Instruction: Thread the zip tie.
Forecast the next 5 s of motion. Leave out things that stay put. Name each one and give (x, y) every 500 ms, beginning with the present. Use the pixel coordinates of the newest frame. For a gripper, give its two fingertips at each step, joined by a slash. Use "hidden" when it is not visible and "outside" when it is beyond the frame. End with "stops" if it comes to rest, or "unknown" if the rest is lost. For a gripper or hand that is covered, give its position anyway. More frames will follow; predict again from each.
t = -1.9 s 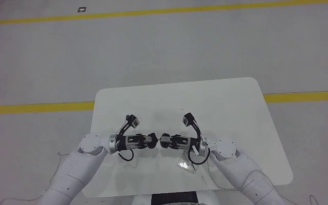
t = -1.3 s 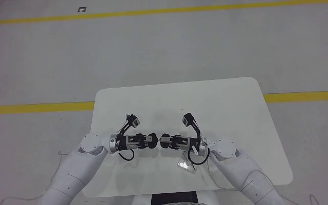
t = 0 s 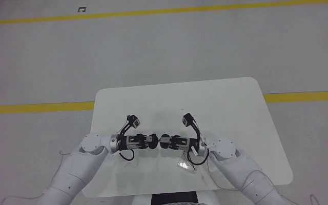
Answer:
small black ring: (159, 140) (159, 141) (159, 141) (157, 142) (155, 138) (154, 137) (153, 135) (151, 131) stops
robot's left gripper: (157, 137)/(157, 136) (157, 137)/(157, 136) (157, 137)/(157, 137) (156, 137)/(156, 137) (154, 134)/(154, 134) (152, 132)/(152, 132) (152, 128)/(152, 127) (149, 127)/(149, 127) stops
robot's right gripper: (158, 137)/(158, 137) (157, 138)/(157, 138) (158, 137)/(158, 137) (168, 128)/(168, 136) (168, 128)/(173, 134) (168, 132)/(185, 130) (168, 132)/(185, 130) (168, 132)/(185, 130) (169, 132)/(187, 129) (171, 146)/(195, 136) (174, 150)/(198, 139)

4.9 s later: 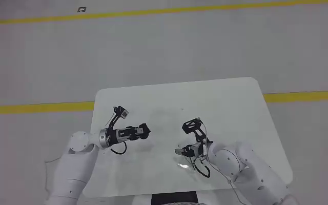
robot's right gripper: (173, 149)/(197, 138) (174, 153)/(199, 142) (178, 160)/(201, 146) (177, 164)/(200, 147) (177, 162)/(197, 147) (177, 164)/(196, 148) (179, 162)/(186, 155) (179, 160)/(185, 155) (179, 158)/(184, 154) (186, 153)/(187, 153) (184, 155)/(184, 155)

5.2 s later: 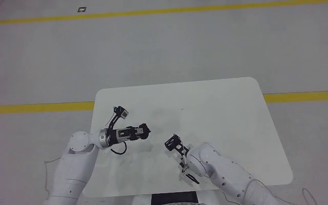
robot's right gripper: (182, 156)/(183, 156) (185, 155)/(185, 155) (185, 155)/(185, 155) (183, 155)/(187, 153) (185, 155)/(186, 154) (185, 153)/(185, 153) (184, 155)/(190, 151) (187, 153)/(194, 149) (186, 154)/(189, 152) stops

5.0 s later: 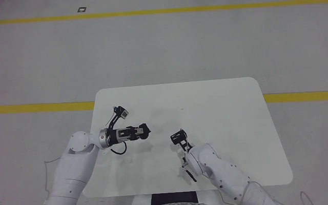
small black ring: (150, 131) (150, 131) (150, 131) (151, 132) (153, 133) (157, 134) (161, 136) stops
black zip tie: hidden (185, 152) (184, 149) (180, 143) (175, 134) (172, 130) (169, 127) stops
robot's left gripper: (148, 127)/(148, 127) (148, 127)/(148, 127) (148, 127)/(148, 127) (148, 127)/(148, 127) (149, 128)/(149, 128) (156, 130)/(156, 130) (160, 132)/(160, 132) stops
robot's right gripper: (187, 152)/(187, 152) (184, 151)/(184, 150) (182, 146)/(182, 146) (182, 145)/(182, 145) (174, 132)/(175, 132) (170, 126)/(170, 126) (167, 124)/(167, 124) stops

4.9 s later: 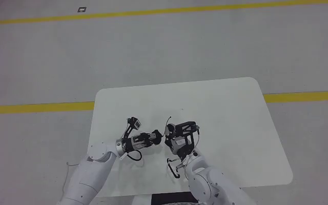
black zip tie: (166, 126) (166, 126) (166, 127) (164, 128) (165, 128) (164, 129) (163, 130) (164, 131) stops
robot's right gripper: (165, 123)/(165, 123) (165, 123)/(165, 123) (165, 124)/(165, 124) (163, 125)/(163, 125) (164, 126)/(164, 126) (165, 126)/(165, 126) (161, 128)/(162, 128) (163, 127)/(163, 127) (163, 129)/(163, 129) (162, 130)/(162, 130) (157, 132)/(174, 127)

